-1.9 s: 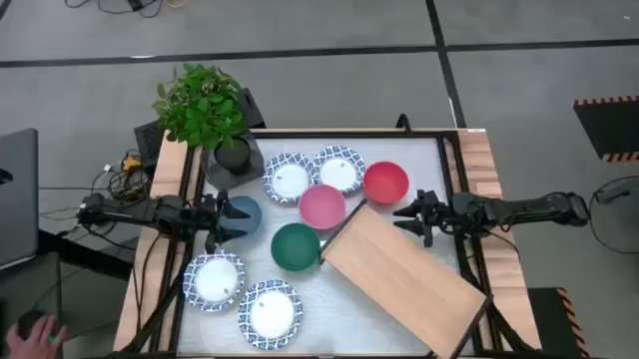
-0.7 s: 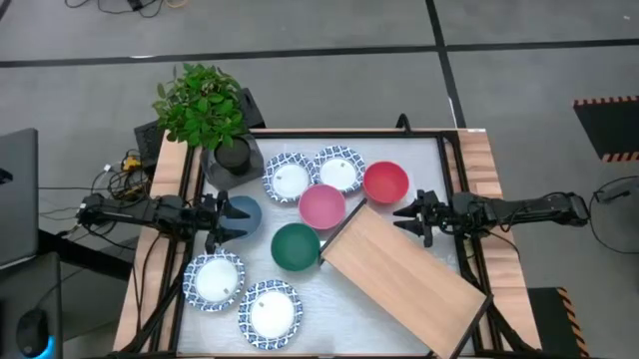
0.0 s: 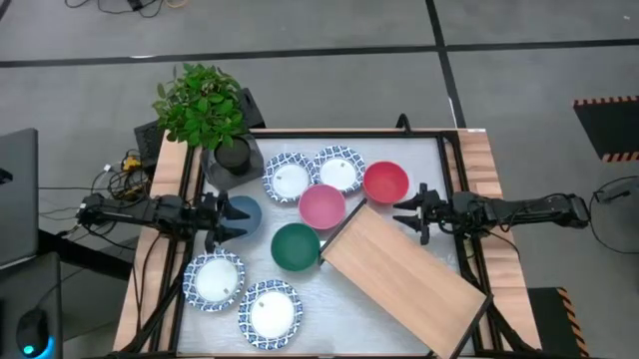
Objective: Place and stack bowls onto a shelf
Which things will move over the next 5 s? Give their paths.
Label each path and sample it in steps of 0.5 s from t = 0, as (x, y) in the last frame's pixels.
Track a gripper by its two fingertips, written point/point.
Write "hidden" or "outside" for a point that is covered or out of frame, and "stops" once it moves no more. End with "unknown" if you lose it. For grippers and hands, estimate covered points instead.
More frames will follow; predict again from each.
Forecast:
red bowl: (385, 182) (385, 182) (385, 182) (385, 182) (385, 182) (385, 182) (385, 182) (388, 179) (393, 172) (407, 181) (428, 219)
robot's left gripper: (250, 219)/(247, 232) (250, 216)/(248, 226) (240, 184)/(236, 184) (226, 170)/(215, 170) (235, 169)/(227, 170) (260, 209)/(263, 210) (261, 208)/(265, 210) (261, 208)/(265, 211) (259, 207)/(264, 209) stops
robot's right gripper: (393, 218)/(393, 208) (393, 218)/(393, 208) (392, 209)/(393, 203) (401, 191)/(397, 189) (424, 152)/(426, 147) (416, 162)/(427, 158) (404, 182)/(419, 176) (402, 185)/(416, 179) (407, 182)/(408, 182) (419, 166)/(420, 166) (440, 208)/(440, 208)

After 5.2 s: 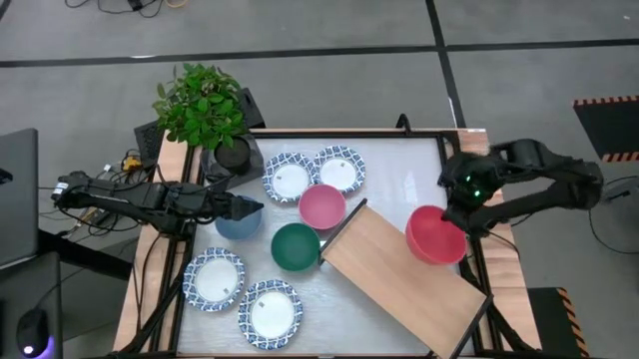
red bowl: (435, 235) (448, 284) (452, 303) (453, 309) (451, 310) stops
robot's right gripper: (442, 221)/(442, 221) (454, 262)/(454, 261) (459, 283)/(459, 282) (455, 286)/(458, 277) (453, 291)/(458, 279) (420, 207)/(426, 205) (385, 164)/(398, 161) (365, 165)/(378, 162) (357, 173)/(369, 170) (354, 175)/(364, 173) (364, 168)/(364, 168)

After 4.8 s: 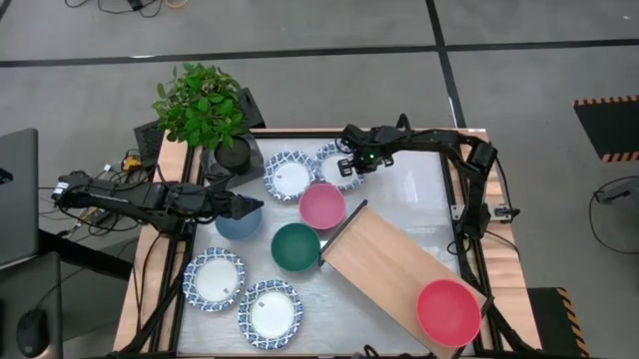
blue patterned paper plate: (339, 167) (349, 150) (364, 173) (386, 229) (386, 254) (384, 260) (381, 264) stops
robot's left gripper: (258, 201)/(264, 203) (257, 199)/(263, 201) (258, 200)/(264, 202) (258, 200)/(264, 202) (257, 200)/(263, 202) (258, 202)/(264, 205) (262, 208)/(266, 214) (266, 199)/(273, 214) (281, 194)/(284, 211) stops
robot's right gripper: (360, 172)/(360, 172) (370, 152)/(371, 152) (380, 155)/(380, 155) (406, 219)/(406, 219) (402, 237)/(402, 236) (398, 239)/(398, 237) (392, 239)/(396, 229) (394, 235)/(397, 225) (393, 233)/(397, 223) stops

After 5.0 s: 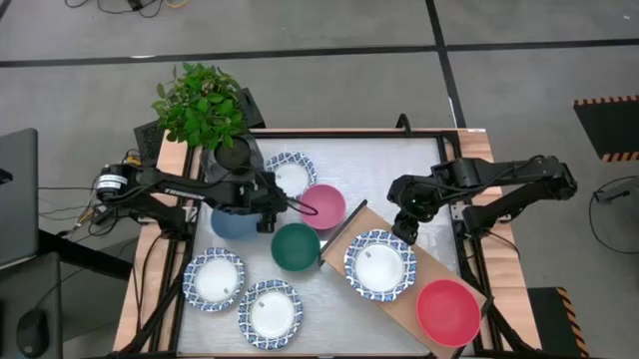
blue patterned paper plate: (290, 177) (289, 176) (288, 173) (296, 163) (312, 141) (334, 133) (335, 136) (338, 138) (338, 140) (346, 140) (382, 188)
robot's left gripper: (279, 194)/(279, 210) (278, 192)/(278, 203) (278, 196)/(278, 197) (286, 183)/(286, 183) (297, 160)/(297, 160) (313, 153)/(313, 153) (315, 155)/(315, 155) (317, 158)/(317, 158) (317, 159)/(317, 159) (318, 162)/(316, 170) (278, 126)/(284, 139)
robot's right gripper: (392, 230)/(396, 220) (392, 230)/(396, 220) (391, 229)/(396, 219) (390, 222)/(395, 212) (395, 172)/(404, 167) (377, 121)/(383, 120) (360, 123)/(367, 123) (361, 124)/(364, 124) (362, 125)/(363, 125) (366, 121)/(366, 121) (400, 161)/(400, 161)

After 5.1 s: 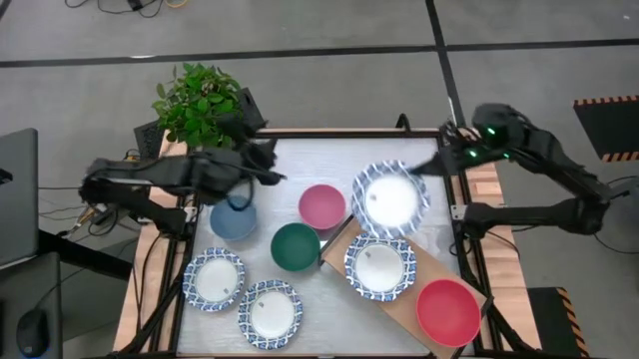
blue patterned paper plate: (390, 199) (393, 247) (387, 265) (384, 267) (386, 267) (387, 266) (385, 264) stops
robot's left gripper: (269, 121)/(278, 135) (253, 108)/(265, 122) (253, 110)/(265, 124) (253, 110)/(265, 124) (252, 110)/(265, 123) (252, 110)/(265, 123) (252, 110)/(265, 123) (252, 110)/(265, 123) (252, 110)/(265, 123) (253, 111)/(265, 124) (253, 184)/(260, 196)
robot's right gripper: (409, 173)/(409, 173) (405, 216)/(405, 216) (396, 234)/(396, 233) (395, 232)/(395, 232) (402, 227)/(402, 227) (395, 233)/(395, 233) (391, 233)/(390, 233) (391, 228)/(390, 229) (394, 219)/(395, 220) (396, 222)/(399, 221) (399, 220)/(403, 218)

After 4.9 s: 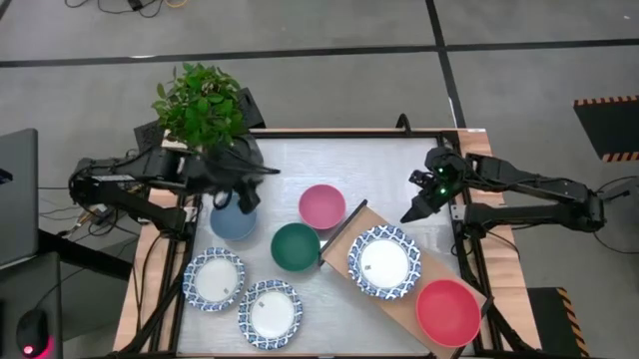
blue patterned paper plate: (214, 279) (214, 279) (214, 279) (214, 279) (214, 279) (214, 279) (217, 279) (221, 269) (225, 259) (236, 242) (278, 202)
robot's left gripper: (257, 168)/(265, 181) (244, 236)/(243, 250) (248, 259)/(243, 272) (247, 266)/(239, 277) (246, 269)/(237, 279) (243, 268)/(237, 274) (242, 266)/(241, 267) (235, 261)/(235, 261) (226, 246)/(226, 246) (246, 221)/(246, 221) (278, 168)/(278, 168)
robot's right gripper: (400, 221)/(404, 219) (398, 217)/(402, 214) (398, 216)/(402, 214) (398, 216)/(403, 214) (397, 216)/(402, 214) (397, 216)/(402, 213) (397, 216)/(402, 213) (397, 215)/(402, 212) (397, 215)/(401, 212) (389, 207)/(392, 204) (381, 179)/(381, 175)

